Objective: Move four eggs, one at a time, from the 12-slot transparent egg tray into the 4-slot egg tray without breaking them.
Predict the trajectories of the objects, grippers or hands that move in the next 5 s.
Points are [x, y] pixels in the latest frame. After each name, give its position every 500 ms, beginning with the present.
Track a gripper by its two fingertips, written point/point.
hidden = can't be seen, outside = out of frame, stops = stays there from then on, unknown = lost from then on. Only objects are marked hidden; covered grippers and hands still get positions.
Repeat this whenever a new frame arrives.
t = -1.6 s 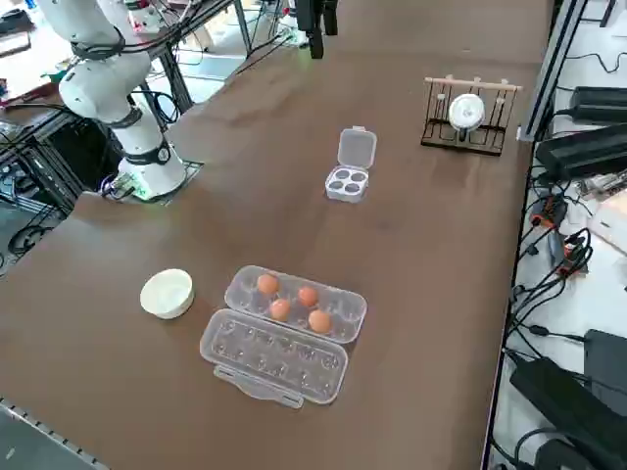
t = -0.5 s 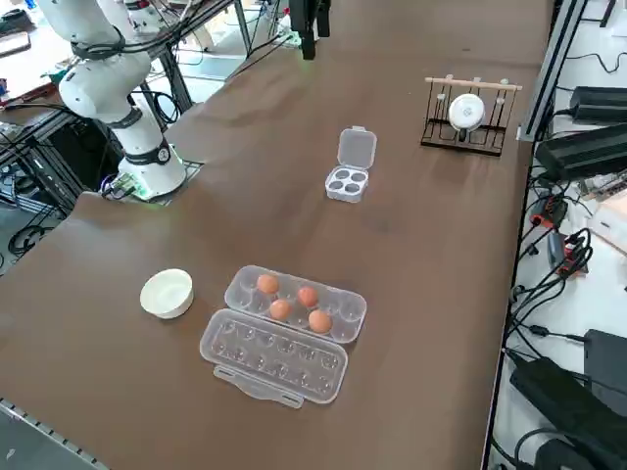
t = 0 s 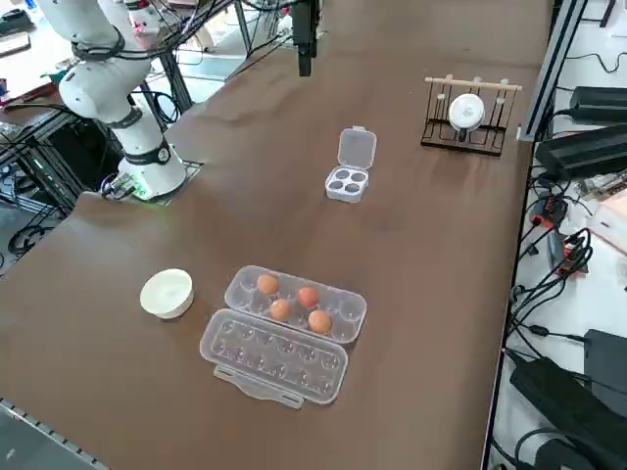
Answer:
gripper: [305, 76]/[310, 58] [296, 115]/[285, 92] [298, 155]/[273, 134] [287, 200]/[258, 181] [279, 240]/[247, 224] [287, 267]/[254, 253] [285, 279]/[253, 266] [283, 286]/[252, 273] [281, 292]/[251, 278] stops

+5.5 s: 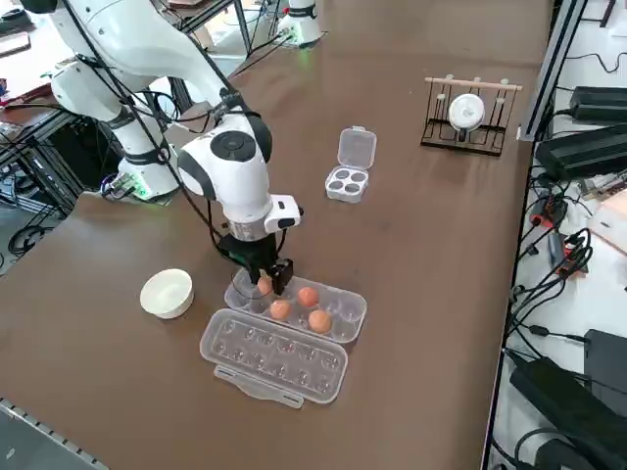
light brown egg: [267, 284] [266, 265] [266, 247] [265, 228] [298, 180] [322, 159] [339, 151] [340, 156] [342, 161] [344, 165] [343, 167]
gripper: [278, 292]/[258, 283] [278, 292]/[258, 282] [271, 283]/[252, 273] [274, 238]/[257, 226] [309, 185]/[295, 172] [327, 164]/[317, 152] [346, 156]/[339, 145] [350, 163]/[344, 151] [348, 169]/[342, 158] [348, 173]/[342, 161] [350, 174]/[340, 155]

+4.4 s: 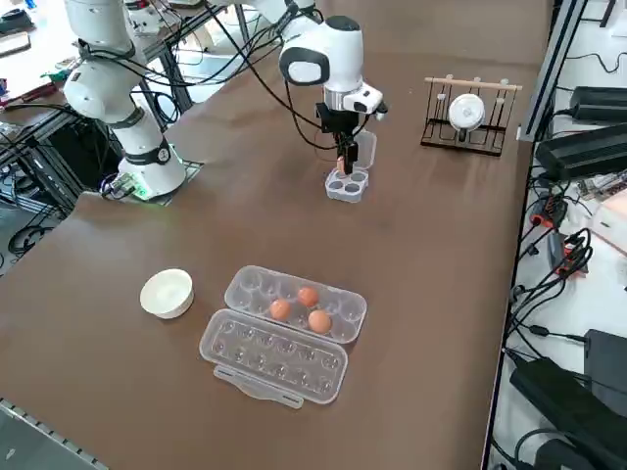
gripper: [348, 172]/[342, 161] [349, 174]/[340, 157] [349, 174]/[340, 154] [336, 191]/[324, 168] [318, 237]/[296, 214] [327, 270]/[297, 250] [336, 292]/[302, 276] [329, 298]/[294, 283] [325, 300]/[291, 285] [320, 302]/[288, 288] [319, 302]/[289, 289]

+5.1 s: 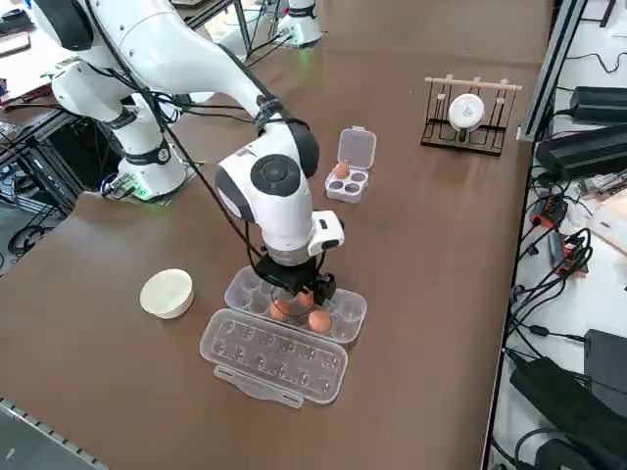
reddish brown egg: [308, 296] [308, 296] [308, 296] [307, 293] [305, 279] [303, 265] [323, 228] [343, 190] [362, 153] [361, 157] [360, 162]
gripper: [319, 302]/[290, 288] [321, 302]/[291, 289] [321, 301]/[296, 291] [320, 301]/[299, 292] [319, 297]/[298, 288] [317, 268]/[296, 256] [333, 223]/[316, 207] [349, 193]/[340, 176] [367, 163]/[364, 148] [372, 161]/[371, 147] [363, 170]/[363, 156]

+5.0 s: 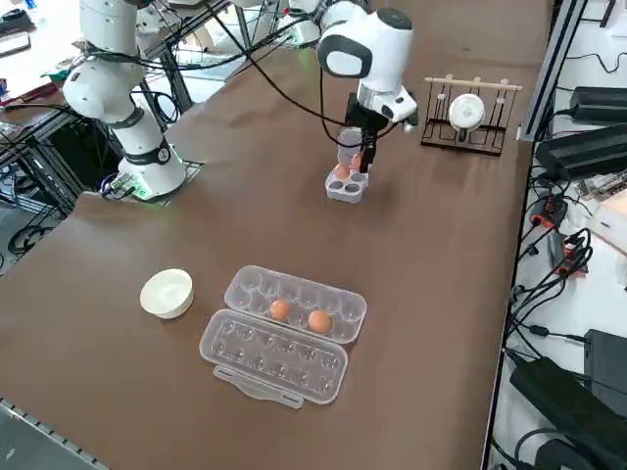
gripper: [363, 170]/[363, 156] [359, 177]/[360, 164] [359, 177]/[359, 163] [358, 176]/[358, 162] [359, 178]/[359, 156] [364, 177]/[364, 153] [351, 208]/[337, 181] [323, 251]/[298, 225] [317, 273]/[285, 252] [308, 292]/[273, 274] [298, 305]/[263, 289]

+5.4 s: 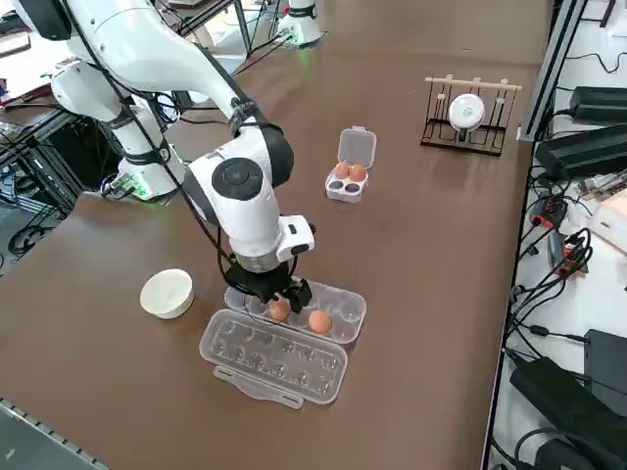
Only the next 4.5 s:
light brown egg: [280, 309] [280, 309] [279, 310] [277, 308] [272, 298] [277, 268] [293, 218] [307, 189] [321, 181] [334, 173]
gripper: [297, 310]/[262, 295] [295, 315]/[262, 301] [292, 315]/[267, 305] [291, 315]/[269, 307] [287, 311]/[265, 302] [285, 273]/[263, 261] [302, 219]/[285, 203] [319, 190]/[308, 173] [340, 173]/[330, 159] [341, 181]/[331, 169]

